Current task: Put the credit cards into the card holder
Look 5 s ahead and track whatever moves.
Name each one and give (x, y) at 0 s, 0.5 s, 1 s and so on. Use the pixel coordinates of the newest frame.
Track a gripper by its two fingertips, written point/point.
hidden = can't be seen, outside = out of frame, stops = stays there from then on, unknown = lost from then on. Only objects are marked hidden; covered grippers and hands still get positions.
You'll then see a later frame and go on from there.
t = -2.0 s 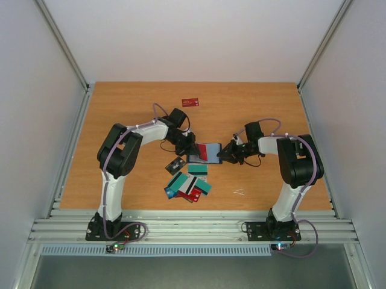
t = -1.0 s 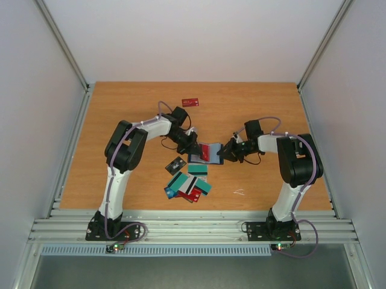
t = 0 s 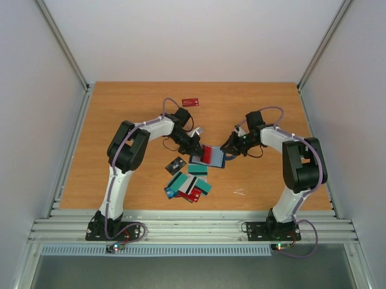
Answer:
blue card holder: (207, 156) (207, 157) (208, 158) (210, 158) (211, 159) (211, 160) (211, 161) (209, 161) (204, 160) (199, 160) (194, 160)
red card: (206, 154) (206, 155) (206, 156) (208, 156) (209, 156) (210, 157) (210, 159) (209, 159) (204, 158) (198, 157) (192, 157)
robot's left gripper: (203, 156)/(203, 156) (203, 157)/(203, 157) (204, 158)/(204, 158) (204, 162)/(206, 160) (206, 159)/(208, 158) (207, 161)/(208, 161) (208, 163)/(208, 163) (206, 164)/(211, 162) (198, 162)/(215, 157) (190, 160)/(209, 158) (183, 159)/(203, 159)
robot's right gripper: (221, 149)/(223, 151) (222, 156)/(223, 157) (223, 157)/(224, 158) (225, 158)/(227, 159) (226, 158)/(228, 159) (226, 158)/(227, 159) (225, 157)/(226, 158) (225, 157)/(227, 158) (223, 154)/(225, 155) (221, 154)/(223, 155) (217, 155)/(219, 156)

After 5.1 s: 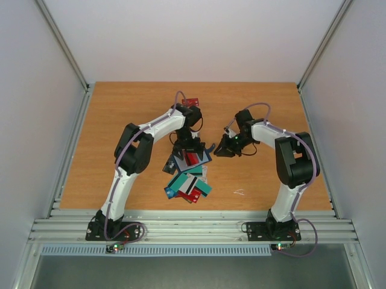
blue card holder: (192, 160) (192, 160) (192, 159) (198, 157) (203, 157) stops
red card: (191, 157) (192, 157) (196, 155) (202, 156) (209, 156) stops
robot's left gripper: (183, 159)/(201, 160) (185, 159)/(200, 159) (189, 157)/(202, 157) (196, 156)/(208, 156) (202, 157)/(215, 157) (196, 149)/(213, 151) (198, 150)/(206, 150) (201, 155)/(205, 156) (200, 159)/(203, 159) stops
robot's right gripper: (214, 154)/(217, 155) (207, 150)/(211, 151) (207, 155)/(210, 156) (212, 160)/(215, 161) (219, 157)/(223, 159) (217, 151)/(222, 153) (212, 149)/(217, 152) (212, 151)/(216, 154) stops

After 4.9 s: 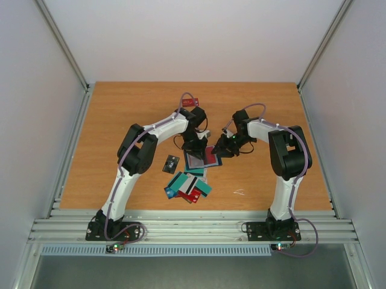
blue card: (174, 190) (174, 190) (174, 190) (174, 190) (174, 190) (174, 190) (174, 190) (174, 190) (174, 190) (174, 190) (181, 201)
teal card with black stripe: (177, 182) (177, 182) (177, 182) (177, 182) (177, 182) (177, 182) (177, 182) (178, 182) (179, 182) (180, 182) (184, 186)
red card: (191, 193) (191, 193) (191, 193) (191, 193) (191, 193) (191, 193) (191, 193) (191, 193) (191, 193) (191, 193) (198, 199)
red card: (183, 191) (183, 191) (183, 191) (183, 191) (183, 191) (183, 191) (183, 191) (183, 191) (183, 191) (183, 191) (191, 198)
robot's left gripper: (201, 159)/(204, 159) (202, 159)/(204, 159) (201, 156)/(203, 156) (190, 151)/(192, 150) (176, 152)/(179, 152) (161, 166)/(166, 165) (151, 182)/(171, 179) (160, 178)/(179, 181) (171, 181)/(185, 186) (173, 181)/(184, 186) (177, 195)/(188, 200)
robot's right gripper: (212, 153)/(216, 156) (210, 154)/(215, 157) (209, 154)/(213, 157) (207, 154)/(212, 156) (191, 151)/(196, 153) (193, 157)/(198, 158) (203, 177)/(210, 178) (210, 185)/(221, 188) (210, 192)/(222, 193) (212, 193)/(224, 193) (204, 191)/(215, 192)

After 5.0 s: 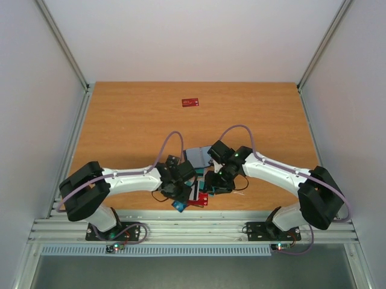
blue card: (182, 202) (182, 205) (183, 205) (187, 205) (191, 206) (191, 206) (191, 206) (192, 207) (193, 207) (197, 209) (206, 207)
robot's left gripper: (177, 196)/(188, 200) (171, 198)/(185, 203) (174, 204)/(185, 208) (185, 210)/(195, 212) (185, 199)/(194, 201) (183, 205)/(188, 206) (187, 205)/(191, 206) (190, 207)/(193, 208) (191, 208)/(194, 208) (186, 204)/(192, 205) (176, 184)/(190, 187)
robot's right gripper: (204, 191)/(215, 192) (202, 190)/(213, 191) (205, 199)/(215, 203) (205, 200)/(214, 204) (200, 205)/(208, 209) (195, 211)/(204, 214) (193, 212)/(202, 215) (190, 212)/(198, 215) (196, 213)/(197, 214) (201, 217)/(202, 217) (211, 216)/(211, 216)

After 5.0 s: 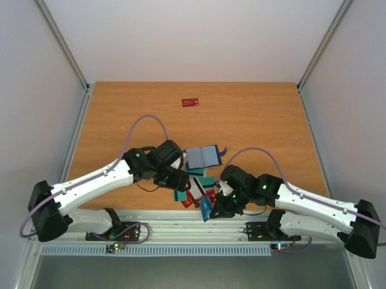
blue card: (206, 208) (203, 172) (197, 128) (193, 109) (193, 107) (193, 109) (204, 115) (211, 135) (210, 146) (208, 149) (207, 151)
robot's left gripper: (177, 184)/(190, 187) (169, 156)/(189, 155) (181, 123)/(187, 118) (189, 108)/(190, 107) (190, 106)/(190, 106) (190, 107)/(190, 107) (189, 121)/(192, 115) (178, 152)/(182, 150) (183, 157)/(185, 157) (184, 159)/(185, 159) (185, 161)/(186, 161)
robot's right gripper: (211, 217)/(211, 217) (210, 180)/(210, 180) (201, 130)/(201, 130) (196, 120)/(196, 120) (199, 108)/(200, 111) (198, 110)/(199, 111) (206, 115)/(206, 116) (217, 138)/(217, 138) (213, 146)/(213, 146) (211, 149)/(212, 149) (211, 150)/(211, 150)

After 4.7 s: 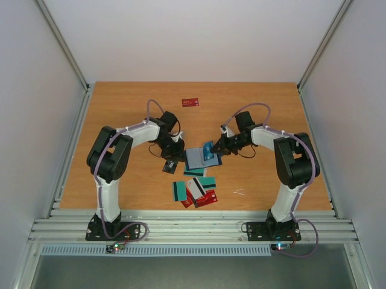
blue card: (208, 151) (207, 151) (205, 151) (204, 153) (203, 156) (200, 156) (196, 155) (195, 156) stops
robot's right gripper: (211, 151)/(212, 151) (210, 151)/(210, 151) (208, 152)/(208, 152) (208, 153)/(208, 153) (206, 156)/(206, 157) (203, 160)/(203, 160) (200, 156)/(200, 156) (197, 157)/(197, 157) (197, 158)/(197, 159) (194, 159)/(195, 160) (195, 160)/(198, 162)

